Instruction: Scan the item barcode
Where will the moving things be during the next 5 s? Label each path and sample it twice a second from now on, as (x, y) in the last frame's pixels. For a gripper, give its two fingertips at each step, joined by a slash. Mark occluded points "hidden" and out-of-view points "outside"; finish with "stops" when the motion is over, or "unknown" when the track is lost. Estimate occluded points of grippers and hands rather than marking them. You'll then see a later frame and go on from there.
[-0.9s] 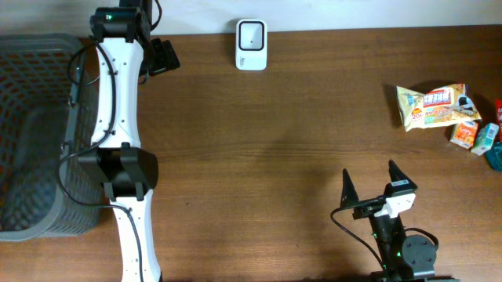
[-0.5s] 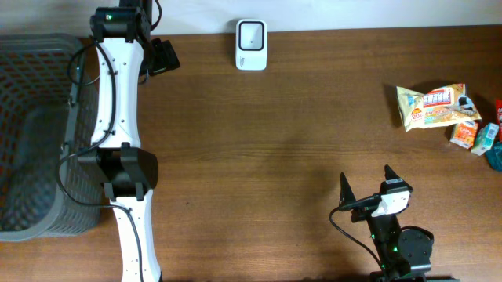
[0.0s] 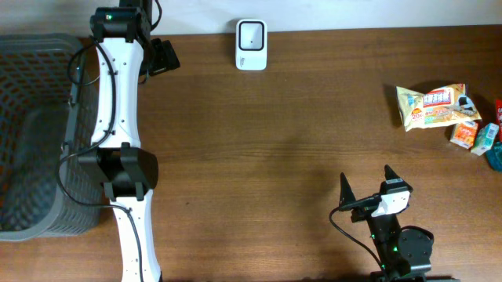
robot's left gripper: (132, 82)/(169, 68) (130, 83)/(168, 71) (167, 129)/(207, 148) (154, 172)/(197, 186) (143, 176)/(186, 182) (144, 177)/(186, 182) (132, 179)/(175, 179) (124, 180)/(167, 178) stops
robot's right gripper: (344, 174)/(384, 166) (344, 174)/(384, 166) (344, 174)/(384, 166) (344, 174)/(384, 166) (344, 174)/(384, 166) (344, 174)/(384, 166) (344, 174)/(384, 166) (344, 174)/(384, 166) (344, 174)/(384, 166) (354, 171)/(395, 167) (355, 170)/(396, 167)

